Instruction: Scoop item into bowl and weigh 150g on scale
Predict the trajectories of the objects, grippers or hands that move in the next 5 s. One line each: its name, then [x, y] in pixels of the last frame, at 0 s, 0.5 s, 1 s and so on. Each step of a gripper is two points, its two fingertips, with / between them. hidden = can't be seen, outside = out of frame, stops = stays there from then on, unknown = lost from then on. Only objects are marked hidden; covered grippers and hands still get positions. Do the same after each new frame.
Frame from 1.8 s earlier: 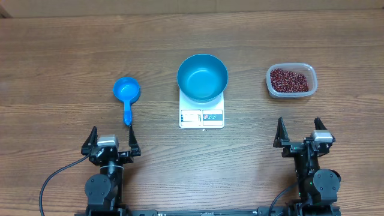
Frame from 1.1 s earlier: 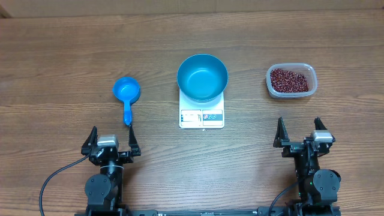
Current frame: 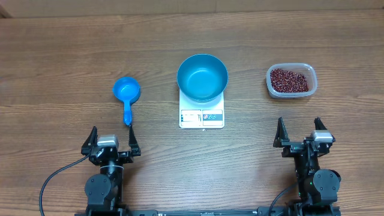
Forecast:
robot's left gripper: [97, 127]/[130, 125] [97, 127]/[130, 125] [97, 127]/[130, 125] [101, 117]/[137, 121] [70, 101]/[122, 116] [77, 38]/[126, 56] [112, 54]/[142, 59] [136, 73]/[136, 73] [117, 99]/[146, 94] [117, 106]/[144, 100] [119, 109]/[145, 102]
robot's right gripper: [281, 119]/[315, 119] [282, 119]/[315, 119] [277, 122]/[310, 121] [295, 123]/[335, 118] [309, 113]/[354, 108] [303, 90]/[347, 87] [280, 86]/[315, 85] [271, 82]/[303, 82] [266, 82]/[297, 84] stops

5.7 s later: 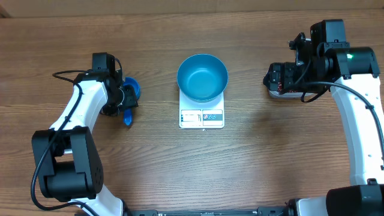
blue measuring scoop: [127, 95] [128, 95] [132, 75] [137, 55] [156, 46] [175, 50] [182, 52] stops
robot's left gripper: [123, 108]/[136, 103] [127, 105]/[136, 102] [130, 103]/[134, 102] [135, 68]/[138, 67] [157, 56]/[159, 54] [174, 59]/[174, 56] [179, 61]/[180, 57] [183, 62]/[184, 59] [183, 61]/[184, 57] stops
robot's right gripper: [266, 82]/[297, 84] [266, 82]/[297, 84] [266, 80]/[297, 84] [253, 63]/[277, 69] [226, 51]/[246, 54] [210, 52]/[223, 54] [179, 60]/[194, 63] [179, 63]/[193, 68] [179, 64]/[190, 69] [181, 63]/[187, 66] [185, 61]/[189, 63]

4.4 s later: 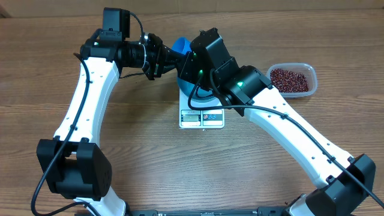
blue measuring scoop: [184, 53] [184, 52] [184, 51] [192, 54] [212, 60] [231, 67] [270, 67] [296, 69] [302, 75] stops
robot's left gripper: [183, 61]/[184, 57] [183, 59]/[184, 55] [184, 59]/[185, 56] [184, 59]/[186, 54] [173, 51]/[181, 31] [148, 40]/[156, 27] [150, 52]/[158, 49] [175, 76]/[176, 76] [221, 115]/[221, 115] [209, 122]/[209, 122] [213, 116]/[213, 116]
robot's right gripper: [180, 64]/[186, 67] [185, 61]/[189, 63] [185, 62]/[189, 64] [186, 61]/[186, 61] [189, 61]/[189, 61] [244, 72]/[244, 72] [280, 74]/[280, 74] [309, 77]/[309, 77] stops

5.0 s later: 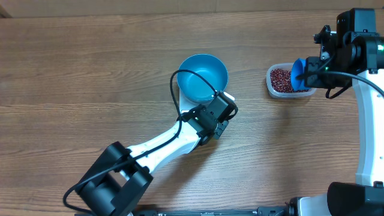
robot's left gripper: [213, 116]/[213, 116] [208, 116]/[208, 116] [206, 116]/[206, 116] [206, 117]/[206, 117] [205, 116]/[205, 116] [205, 115]/[205, 115] [205, 116]/[205, 116] [207, 114]/[207, 114] [207, 108]/[207, 108] [186, 78]/[187, 78] [192, 108]/[192, 108]

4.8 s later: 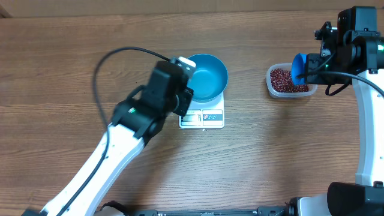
blue measuring scoop: [301, 69] [301, 67] [301, 66] [301, 65] [301, 66] [301, 67] [300, 66] [298, 64] stops
robot's left gripper: [183, 88]/[183, 88] [200, 120]/[200, 120] [195, 121]/[195, 121] [186, 124]/[186, 124] [181, 130]/[184, 132] [180, 142]/[180, 142] [176, 143]/[190, 150] [171, 138]/[197, 149] [175, 124]/[202, 136] [179, 119]/[203, 131] [176, 122]/[202, 134]

